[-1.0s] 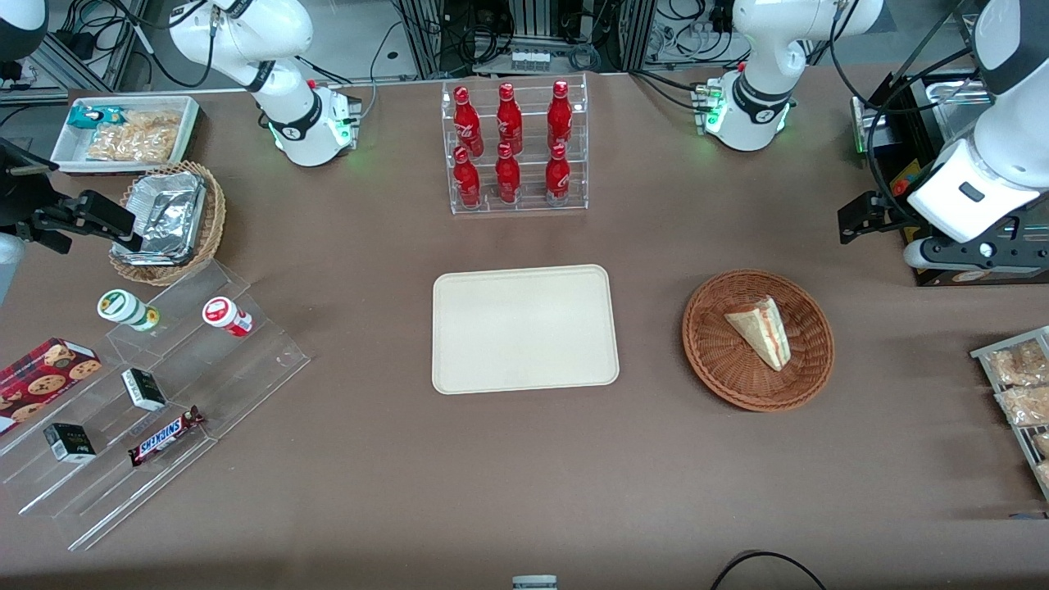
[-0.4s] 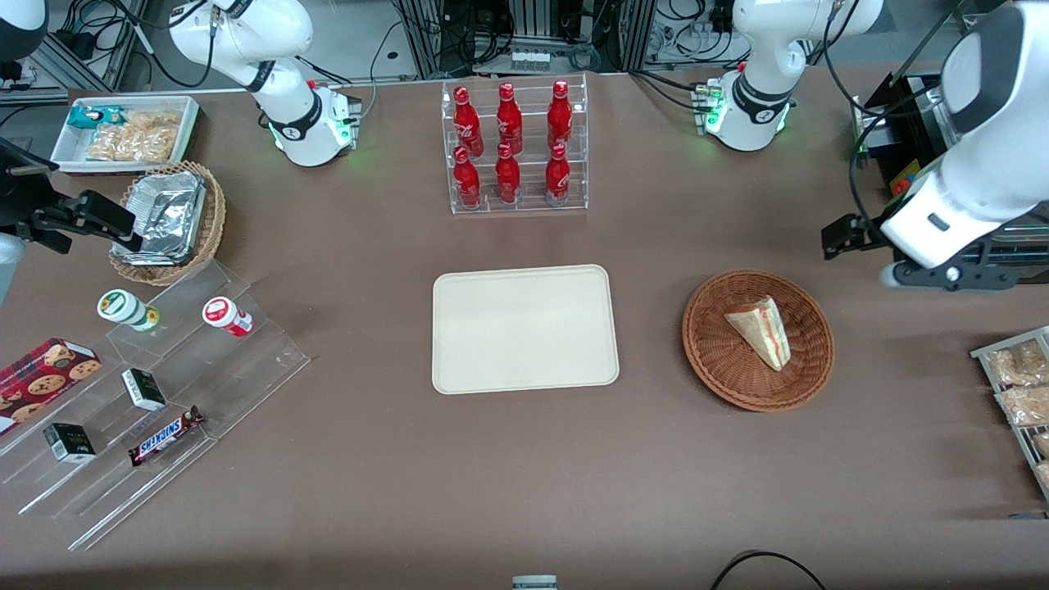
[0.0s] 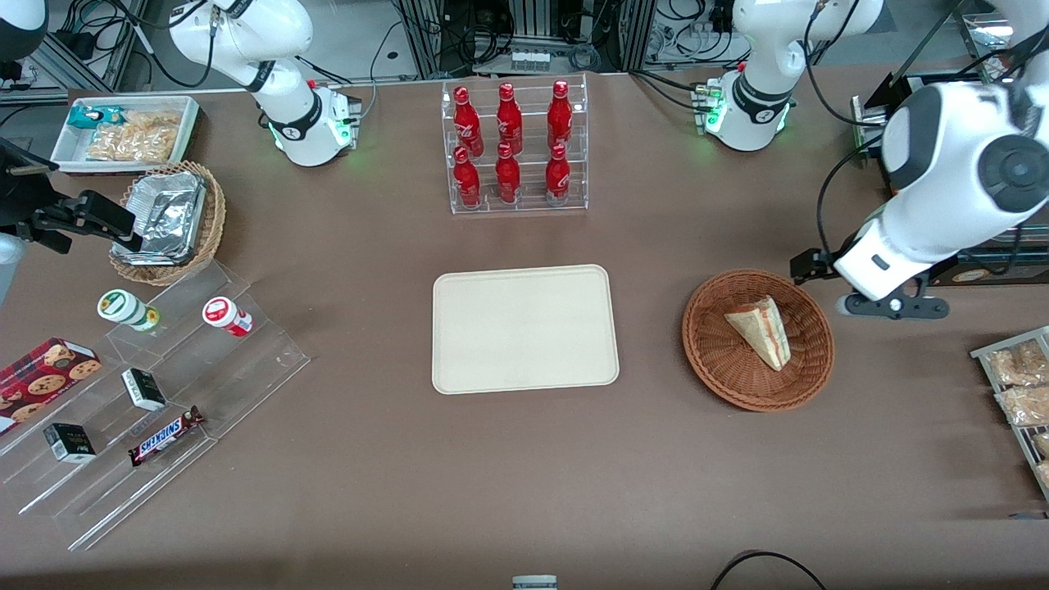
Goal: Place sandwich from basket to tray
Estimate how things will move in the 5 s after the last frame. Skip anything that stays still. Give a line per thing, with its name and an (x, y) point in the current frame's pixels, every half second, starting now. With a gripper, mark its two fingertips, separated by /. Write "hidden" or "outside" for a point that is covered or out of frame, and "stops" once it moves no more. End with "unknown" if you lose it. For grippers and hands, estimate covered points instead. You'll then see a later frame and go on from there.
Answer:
triangular sandwich: (761, 331) (761, 331) (761, 331) (761, 331) (761, 331) (761, 331) (731, 332) (699, 333) (630, 339) (564, 338) (531, 336)
gripper: (798, 280)/(855, 283) (776, 297)/(827, 299) (766, 306)/(811, 295) (754, 319)/(790, 296) (745, 326)/(777, 301) (750, 323)/(763, 311) (746, 315)/(752, 312) (701, 304)/(708, 304) (631, 312)/(638, 312) (562, 315)/(568, 314) (524, 314)/(531, 313)

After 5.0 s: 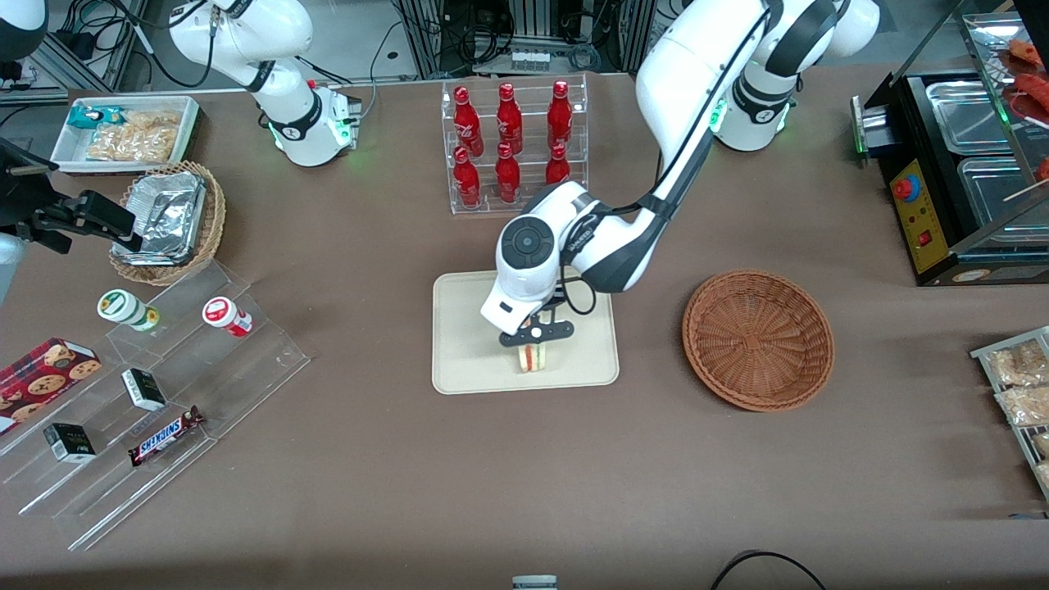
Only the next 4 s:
gripper: (525, 314)/(532, 313) (516, 310)/(522, 309) (502, 313)/(533, 305) (515, 317)/(561, 307) (573, 316)/(622, 305) (639, 323)/(688, 307) (705, 314)/(757, 298) (750, 274)/(807, 268) (799, 247)/(861, 248)

